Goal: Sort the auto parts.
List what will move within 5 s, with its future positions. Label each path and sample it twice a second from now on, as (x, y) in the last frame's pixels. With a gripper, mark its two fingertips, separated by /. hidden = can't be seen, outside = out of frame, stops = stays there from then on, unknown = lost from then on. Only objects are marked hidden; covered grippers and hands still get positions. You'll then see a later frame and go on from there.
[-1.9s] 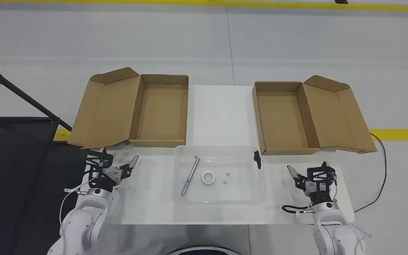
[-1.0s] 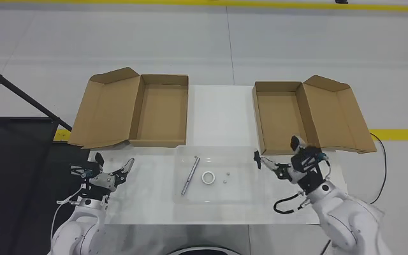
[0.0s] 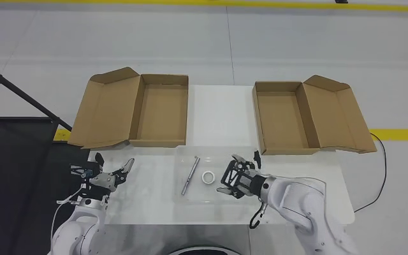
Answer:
small silver screw: hidden hidden hidden hidden hidden (236, 136) (265, 115) (277, 116) hidden hidden hidden
robot's right gripper: (217, 191)/(235, 154) (222, 176)/(229, 162) (224, 175)/(229, 167) (227, 173)/(227, 172) (227, 152)/(227, 152) (231, 146)/(232, 145) (264, 114)/(264, 114) (279, 117)/(279, 117) (279, 121)/(282, 120) (276, 117)/(294, 109) (236, 159)/(255, 125)

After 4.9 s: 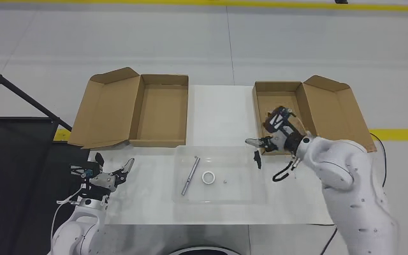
small silver screw: (225, 182) (225, 182) (225, 182) (225, 182) (255, 142) (281, 114) hidden hidden hidden hidden hidden
robot's left gripper: (95, 155)/(135, 160) (95, 155)/(135, 160) (95, 155)/(135, 160) (95, 155)/(135, 160) (95, 155)/(135, 160) (95, 155)/(135, 160) (95, 155)/(135, 160) (95, 155)/(135, 160) (95, 155)/(135, 160) (95, 155)/(135, 160) (105, 142)/(145, 154)
robot's right gripper: (245, 141)/(271, 114) (220, 190)/(226, 166) (219, 190)/(226, 171) (222, 183)/(226, 174) (228, 145)/(229, 144) (281, 111)/(282, 111) (285, 131)/(286, 131) (281, 133)/(290, 128) (275, 123)/(291, 113) (250, 141)/(274, 111) (241, 153)/(261, 116)

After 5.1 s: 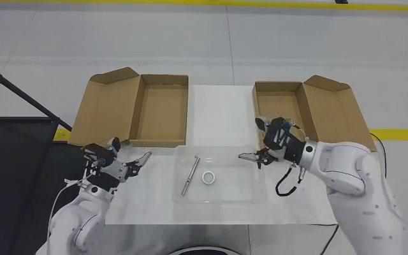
robot's left gripper: (113, 138)/(152, 155) (168, 130)/(193, 175) (177, 133)/(198, 180) (208, 148)/(209, 194) (214, 160)/(214, 186) (212, 151)/(212, 195) (213, 157)/(212, 191) (205, 164)/(206, 184) (208, 164)/(210, 182) (208, 166)/(210, 180) (209, 172)/(209, 173)
robot's right gripper: (239, 158)/(257, 118) (254, 177)/(272, 126) (257, 177)/(276, 126) stops

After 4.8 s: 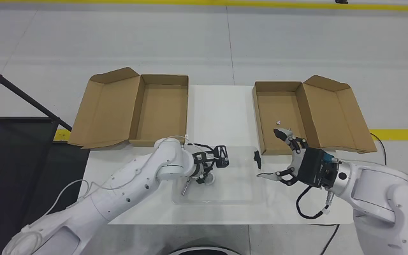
white ring: (208, 178) (210, 172) (211, 165) (192, 137) (168, 113) (152, 109) (152, 108) hidden hidden hidden hidden
robot's left gripper: (208, 168)/(209, 178) (214, 163)/(214, 164) (212, 157)/(212, 158) (190, 123)/(191, 124) (175, 112)/(176, 112) (144, 108)/(145, 108) (143, 104)/(154, 105) (131, 103)/(165, 108) (131, 103)/(165, 108) (131, 103)/(165, 108) (136, 96)/(170, 99)

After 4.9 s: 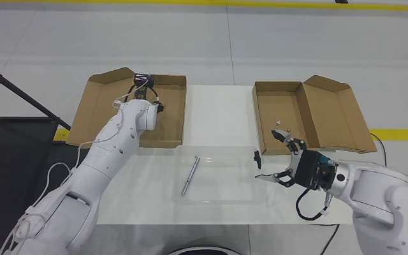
clear plastic tray: (218, 175) (218, 175) (218, 175) (218, 175) (218, 175) (218, 175) (218, 175) (218, 175) (218, 175) (216, 181) (209, 191)
robot's left gripper: (133, 101)/(167, 105) (142, 82)/(174, 86) (148, 86)/(174, 99) (158, 89)/(178, 104) (162, 94)/(180, 113) stops
robot's right gripper: (255, 178)/(274, 127) (237, 195)/(244, 139) (230, 192)/(233, 137) (215, 200)/(201, 155) (211, 190)/(191, 151) (209, 189)/(189, 155) (201, 182)/(190, 165) (196, 180)/(186, 164) (193, 178)/(186, 164) (192, 175)/(189, 168) (191, 170)/(191, 169)

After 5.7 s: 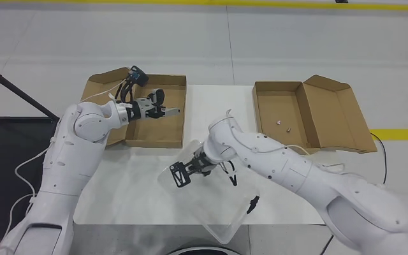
silver metal rod: (194, 168) (197, 165) (194, 160) (187, 150) (182, 139) (174, 132) hidden hidden hidden (167, 139) (167, 139)
robot's left gripper: (161, 93)/(179, 112) (156, 98)/(174, 121) (153, 96)/(172, 118) (120, 85)/(141, 100) (118, 86)/(140, 101) (100, 82)/(121, 84) (89, 86)/(110, 84) (88, 86)/(109, 84) (87, 86)/(107, 85) (91, 84)/(112, 85) (95, 81)/(115, 84)
robot's right gripper: (194, 170)/(193, 169) (198, 164)/(198, 163) (197, 164)/(197, 163) (188, 151)/(187, 149) (182, 140)/(181, 139) (175, 136)/(175, 134) (159, 122)/(159, 121) (153, 129)/(153, 128) (152, 131)/(153, 110) (152, 105)/(158, 81) (154, 100)/(166, 78)

